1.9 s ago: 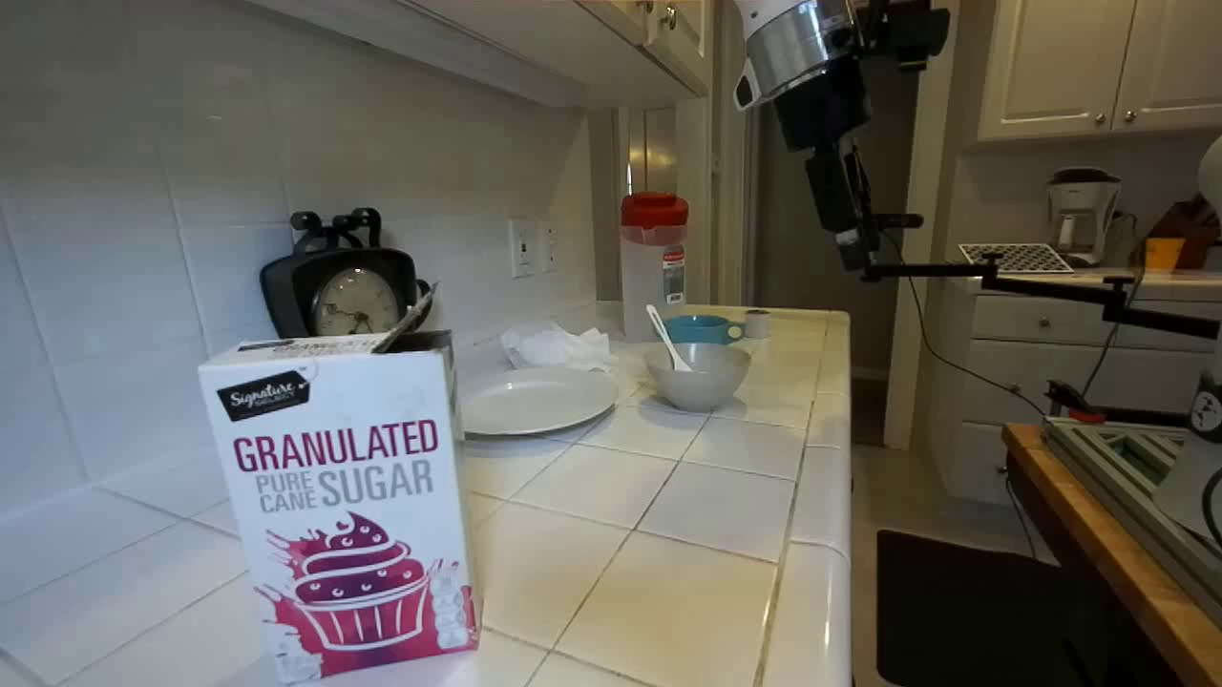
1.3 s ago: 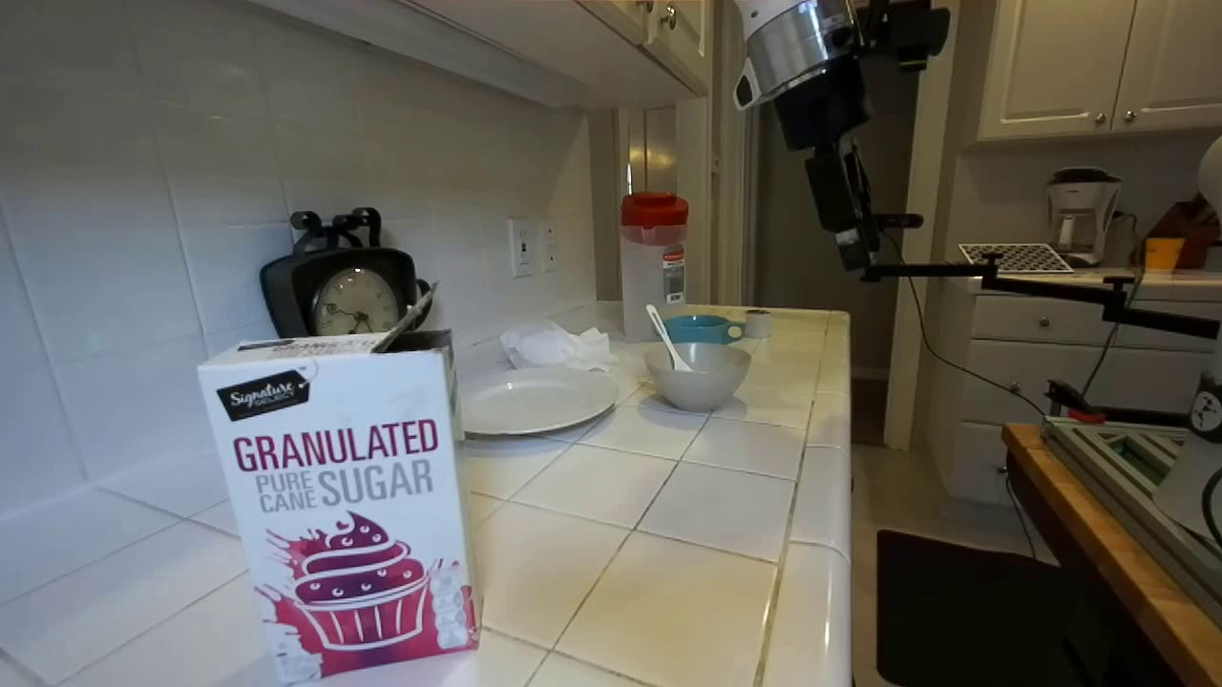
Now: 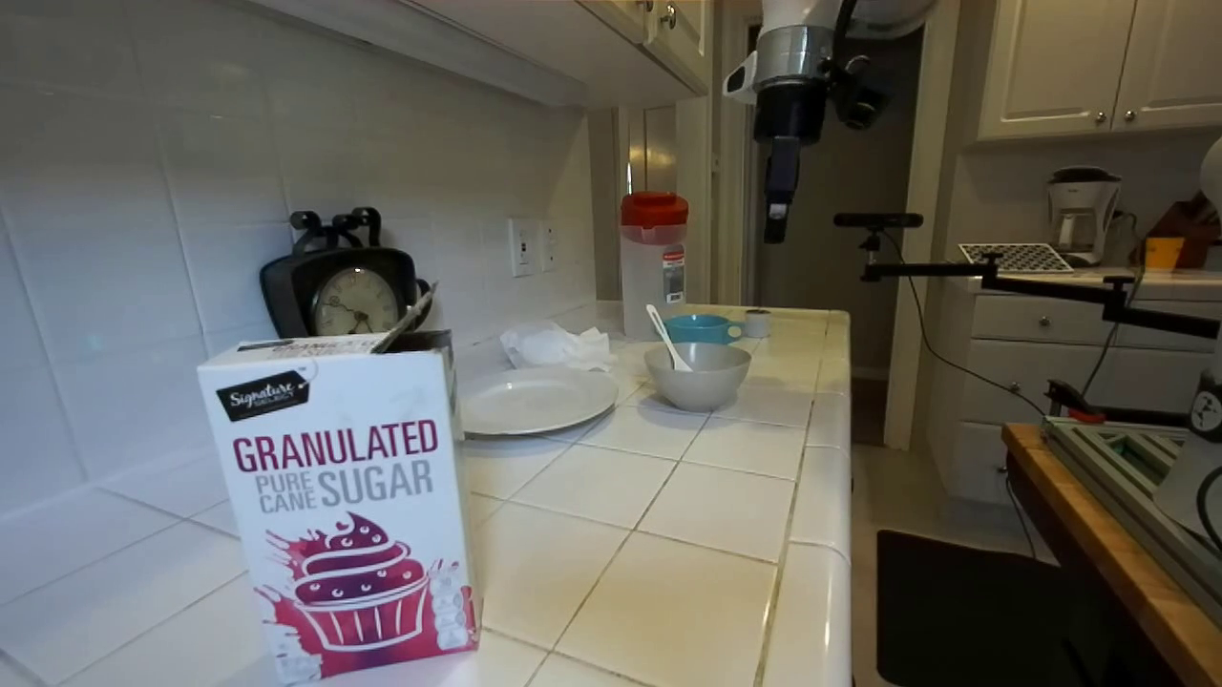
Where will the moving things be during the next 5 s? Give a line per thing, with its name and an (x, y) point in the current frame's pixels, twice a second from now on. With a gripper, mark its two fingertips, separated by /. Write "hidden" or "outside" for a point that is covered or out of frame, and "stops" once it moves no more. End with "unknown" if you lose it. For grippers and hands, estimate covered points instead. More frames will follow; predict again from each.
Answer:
gripper: (771, 243)/(773, 243) (743, 243)/(747, 238) (705, 247)/(714, 237) (679, 260)/(689, 247) (678, 264)/(689, 249) (669, 271)/(680, 251) (658, 292)/(670, 269) (648, 309)/(661, 285) (649, 317)/(663, 292) (653, 324)/(664, 304) (651, 324)/(660, 308)

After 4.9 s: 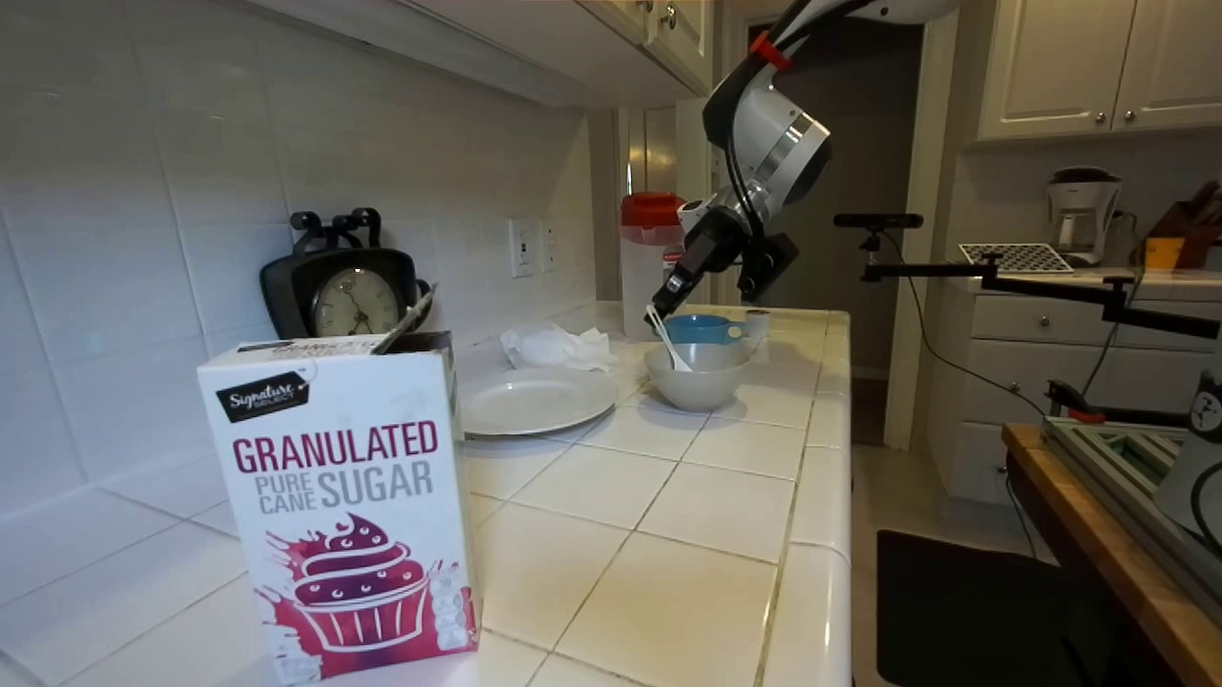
gripper: (651, 325)/(660, 308) (649, 324)/(656, 312) (650, 321)/(650, 321) (647, 315)/(647, 314) (642, 305)/(643, 304) (637, 305)/(638, 304) (636, 310)/(636, 309) (635, 316)/(636, 315) (639, 325)/(640, 324) (643, 326)/(644, 325) (648, 331)/(649, 330)

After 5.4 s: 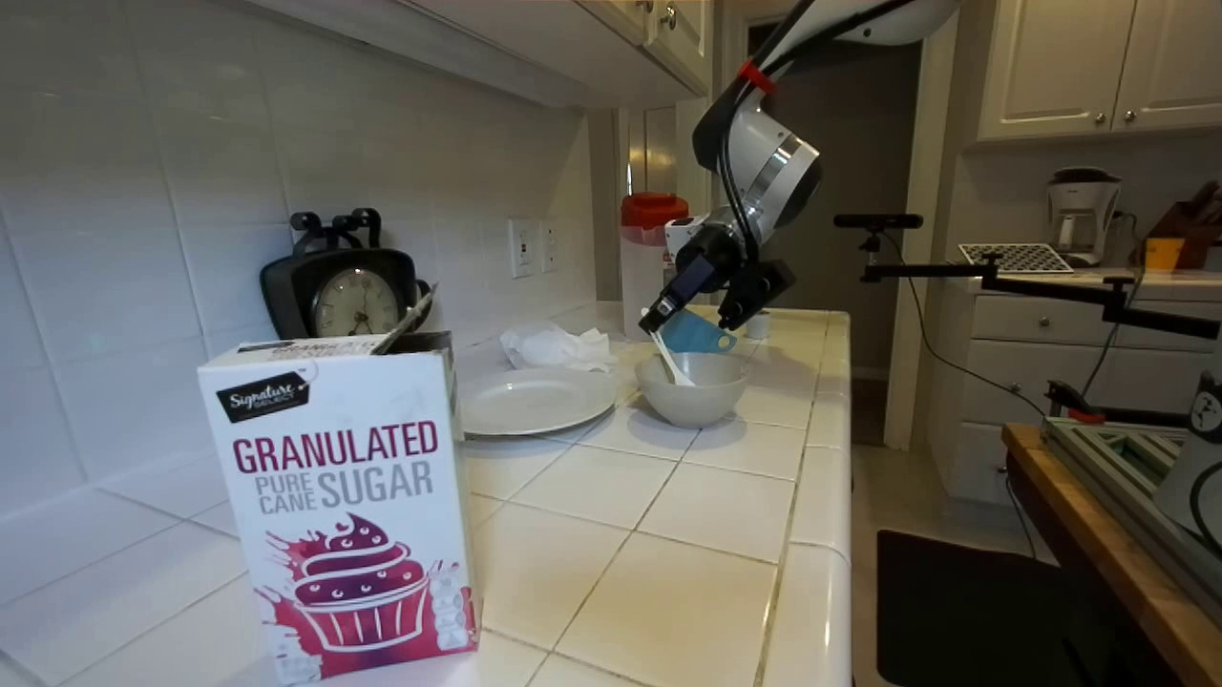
blue cup: (689, 336) (676, 338) (666, 340) stops
gripper: (649, 331)/(649, 331) (650, 331)/(651, 330) (654, 328)/(655, 328) (658, 324)/(659, 323) (662, 320)/(663, 319) (663, 319)/(665, 318) (666, 312)/(667, 311) (659, 306)/(660, 305) (645, 309)/(646, 308) (642, 316)/(643, 315) (650, 322)/(651, 321)

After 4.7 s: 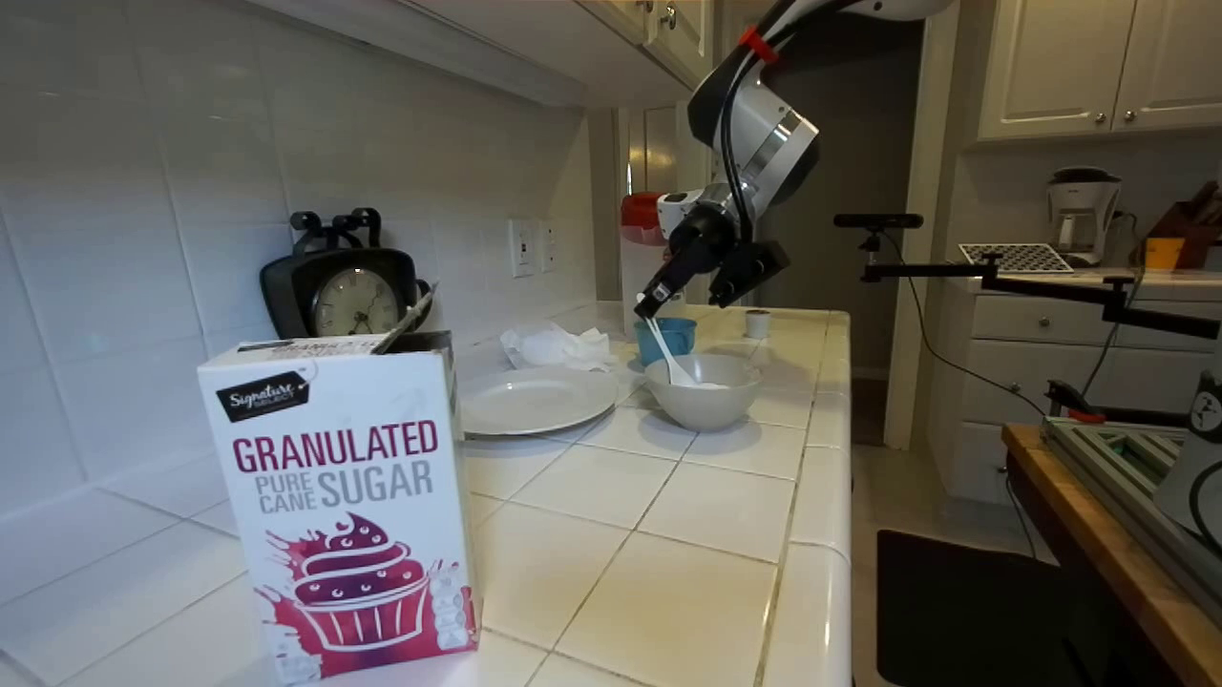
white plastic spoon: (668, 353) (675, 357) (680, 360) (685, 361) (689, 360) (694, 356) (696, 353) (697, 351) (693, 345) (693, 322) (705, 303)
gripper: (644, 318)/(645, 317) (653, 322)/(654, 322) (657, 325)/(658, 324) (661, 329)/(662, 328) (666, 330)/(667, 329) (672, 325)/(673, 324) (673, 314)/(674, 312) (670, 309)/(671, 308) (666, 300)/(667, 299) (664, 277)/(666, 276) (673, 260)/(674, 258)

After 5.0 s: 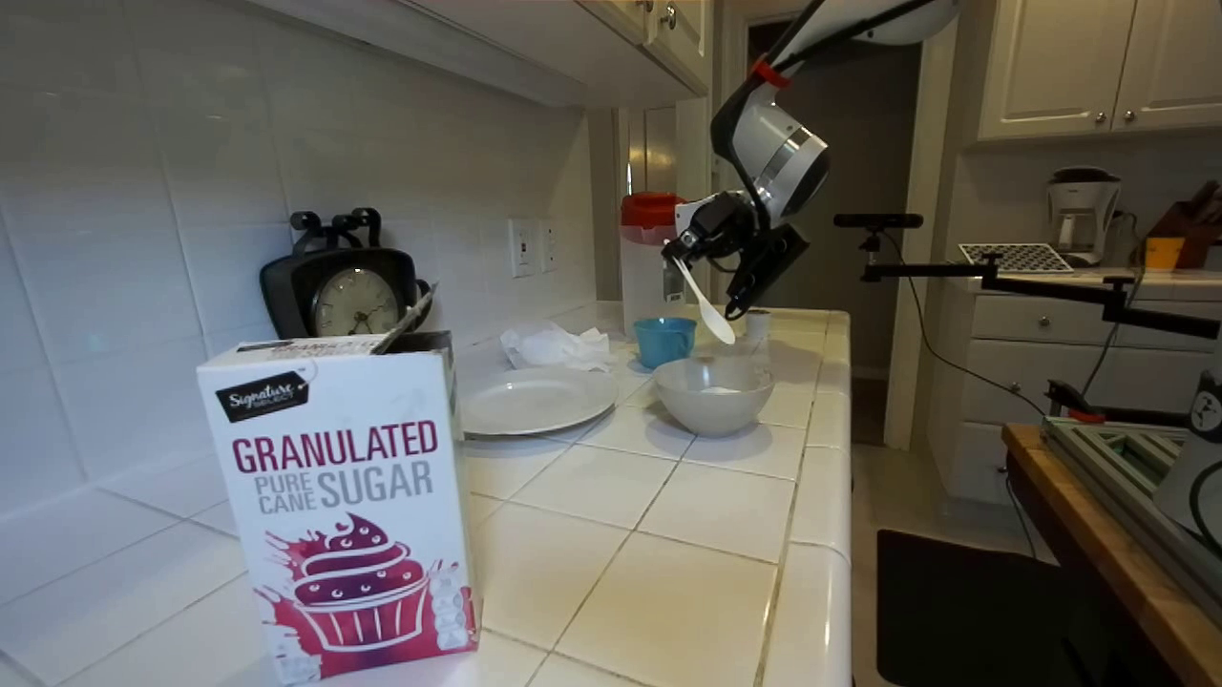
white plastic spoon: (705, 303) (700, 287) (691, 277) (693, 267) (695, 258) (697, 248) (698, 239) (700, 229) (716, 208) (725, 210) (732, 220)
gripper: (673, 260)/(674, 258) (669, 248)/(670, 247) (662, 242)/(663, 240) (662, 237)/(663, 235) (669, 231)/(670, 229) (671, 225)/(672, 223) (669, 223)/(670, 221) (689, 220)/(690, 219) (706, 199)/(706, 197) (724, 197)/(725, 195) (731, 205)/(732, 203)

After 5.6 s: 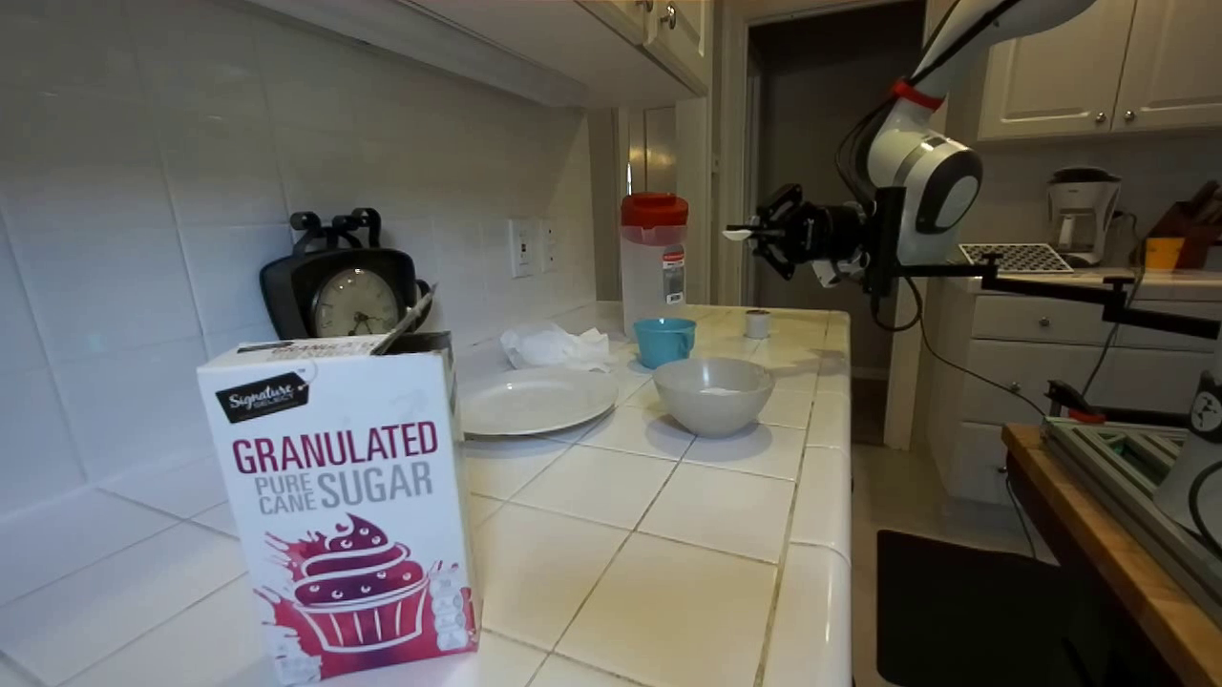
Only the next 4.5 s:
white plastic spoon: (741, 233) (737, 240) (734, 247) (739, 250) (729, 237) (719, 234) (708, 233) (708, 245) (708, 258) (708, 265)

